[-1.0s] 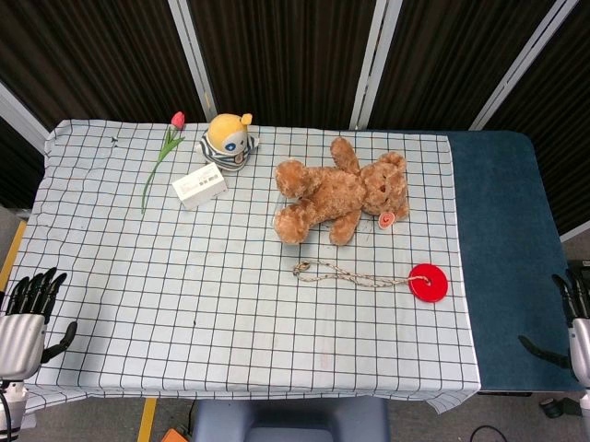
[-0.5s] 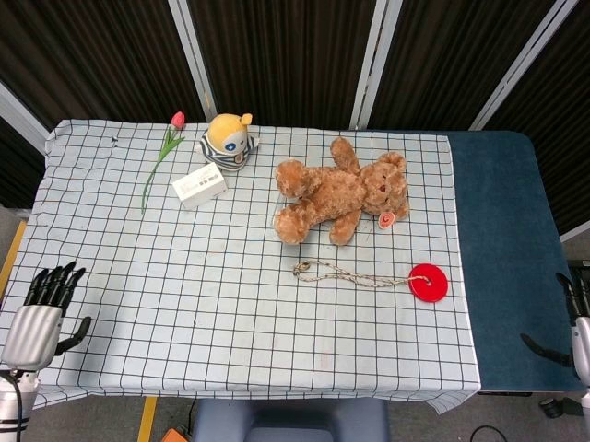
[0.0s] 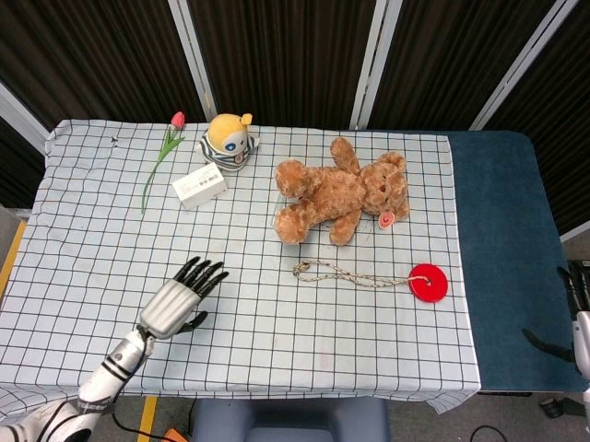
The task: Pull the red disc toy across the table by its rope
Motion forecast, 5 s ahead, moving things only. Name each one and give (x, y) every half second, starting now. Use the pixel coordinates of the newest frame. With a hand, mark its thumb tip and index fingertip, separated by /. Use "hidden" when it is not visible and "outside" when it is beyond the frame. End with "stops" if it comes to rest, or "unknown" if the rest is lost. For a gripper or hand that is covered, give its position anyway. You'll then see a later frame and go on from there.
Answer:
red disc toy with rope: (428, 283) (428, 283) (428, 283) (428, 283) (428, 283) (422, 283) (404, 282) (353, 279) (199, 274) (141, 278) (129, 279)
left robot hand: (206, 313)/(228, 274) (276, 301)/(306, 270) (287, 286)/(311, 261) (297, 278)/(310, 265) (298, 276)/(308, 267) (292, 274)/(300, 268) (277, 274)/(282, 268) (221, 267)/(225, 259) (64, 273)/(65, 260) outside (81, 274)/(83, 243)
right robot hand: (524, 330)/(559, 268) (537, 334)/(576, 272) (540, 334)/(578, 272) (539, 334)/(578, 272) (539, 335)/(578, 272) (537, 334)/(575, 273) (533, 333)/(570, 274) (529, 331)/(565, 271) (523, 328)/(557, 268) stops

